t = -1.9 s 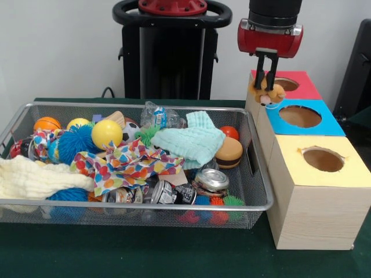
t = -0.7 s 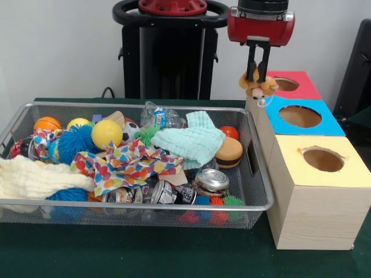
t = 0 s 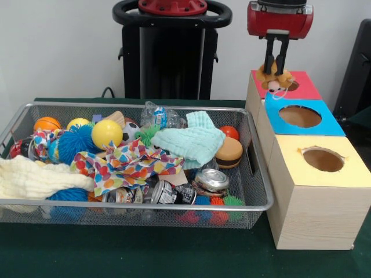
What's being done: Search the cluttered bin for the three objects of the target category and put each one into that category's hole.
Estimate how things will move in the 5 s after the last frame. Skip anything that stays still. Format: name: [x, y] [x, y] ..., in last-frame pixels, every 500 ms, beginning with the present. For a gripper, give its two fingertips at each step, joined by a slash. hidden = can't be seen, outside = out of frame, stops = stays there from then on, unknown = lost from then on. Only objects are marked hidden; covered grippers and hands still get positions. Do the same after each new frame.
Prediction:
tan plush animal: [275, 77] [281, 68] [290, 60] [294, 58] [295, 58] [292, 57] [292, 54] [287, 74] [284, 84] [283, 86] [283, 87]
gripper: [269, 72]/[269, 72] [277, 64]/[277, 64] [287, 56]/[287, 56] [294, 54]/[294, 54] [292, 55]/[292, 55] [288, 54]/[288, 54] [289, 51]/[289, 51] [285, 70]/[285, 70] [280, 84]/[280, 84] [280, 85]/[280, 85] [280, 88]/[280, 88]

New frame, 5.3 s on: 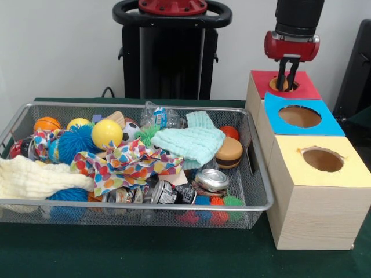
gripper: [280, 88]/[280, 88] [278, 91]/[278, 91] [272, 95]/[272, 95] [271, 95]/[271, 95] [271, 95]/[271, 95] [283, 96]/[270, 95] [283, 96]/[270, 95] [284, 95]/[271, 94] [287, 77]/[271, 76] [289, 48]/[271, 46] [291, 43]/[274, 42]

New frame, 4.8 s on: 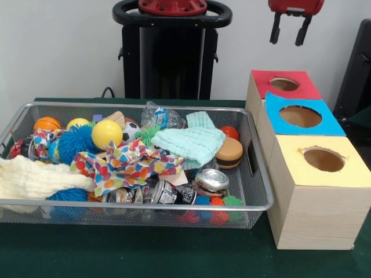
gripper: [291, 43]/[273, 42] [290, 44]/[273, 43] [277, 48]/[259, 46] [266, 51]/[247, 49] [268, 58]/[248, 55] [274, 54]/[253, 52] [274, 54]/[253, 51] [275, 54]/[253, 52] [273, 59]/[252, 57] [272, 63]/[251, 60] [273, 63]/[252, 61]

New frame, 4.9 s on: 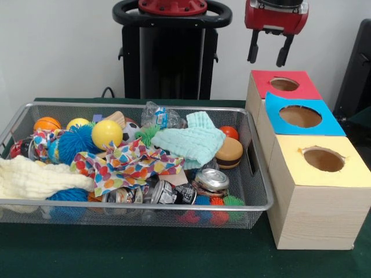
gripper: [272, 63]/[252, 61] [273, 63]/[253, 61] [267, 63]/[247, 61] [253, 67]/[232, 65] [246, 71]/[225, 69] [228, 84]/[207, 81] [214, 96]/[193, 94] [208, 103]/[188, 101] [213, 104]/[193, 104] [210, 110]/[189, 110] [217, 108]/[196, 109]

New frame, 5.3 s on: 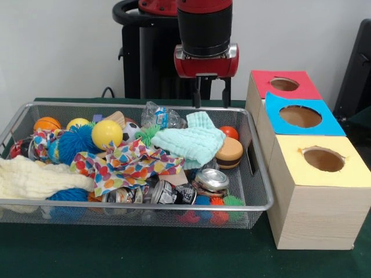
mint green cloth: [191, 141] [191, 141] [192, 142] [192, 142] [191, 142] [188, 140] [181, 138] [175, 136] [179, 138] [184, 140] [185, 139]
toy hamburger: [228, 153] [228, 153] [229, 153] [229, 153] [229, 153] [227, 152] [226, 152] [227, 154] [230, 163] [231, 169] [231, 169]
crushed gold can: [211, 183] [211, 183] [212, 184] [212, 184] [212, 184] [218, 182] [219, 180] [211, 179] [207, 177] stops
polka dot cloth: [126, 166] [126, 166] [127, 167] [127, 167] [127, 167] [127, 167] [126, 168] [123, 168] [115, 170] [110, 172] [109, 172]
green spiky toy with eyes: [149, 137] [149, 137] [151, 138] [151, 138] [151, 138] [150, 137] [147, 138] [145, 139] [141, 140] [137, 141] [136, 142]
clear plastic bottle: [204, 166] [204, 166] [204, 166] [204, 166] [204, 166] [201, 166] [194, 164] [188, 161] [172, 158] [161, 158] [162, 159]
orange toy brick: hidden hidden hidden hidden hidden hidden hidden [202, 151] [199, 155] stops
gripper: [220, 105]/[198, 106] [228, 108]/[206, 109] [249, 152]/[230, 154] [251, 161]/[231, 164] [248, 165]/[228, 167] [238, 169]/[219, 171] [227, 171]/[208, 173] [218, 167]/[198, 169] [185, 159]/[165, 160] [158, 158]/[138, 159] [147, 157]/[127, 158]

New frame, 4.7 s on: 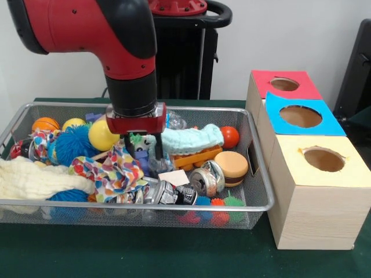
polka dot cloth: [109, 173] [109, 172] [109, 173] [109, 174] [115, 174] [119, 175] stops
green spiky toy with eyes: [137, 141] [135, 142] [133, 142] [133, 142] [140, 140] [147, 139] [149, 140] [149, 140] [144, 139] stops
clear plastic bottle: [160, 159] [164, 159] [164, 159] [163, 159] [185, 159] [203, 155] [205, 153] [201, 154] [192, 154] [190, 153] [185, 152]
orange toy brick: [198, 158] [199, 156] [199, 156] [199, 156] [204, 153] [208, 147] [208, 145] [206, 147] [202, 150] stops
blue toy brick: [142, 163] [143, 164] [143, 164] [143, 164] [161, 166] [180, 170] [185, 172] [184, 172] [178, 172] stops
gripper: [154, 158]/[134, 159] [145, 157]/[126, 159] [144, 157]/[124, 159] [141, 156]/[121, 160] [164, 159]/[145, 163] [213, 161]/[195, 166] [212, 159]/[194, 161] [204, 158]/[186, 160] [190, 161]/[171, 163] [189, 157]/[170, 159] [182, 150]/[163, 152]

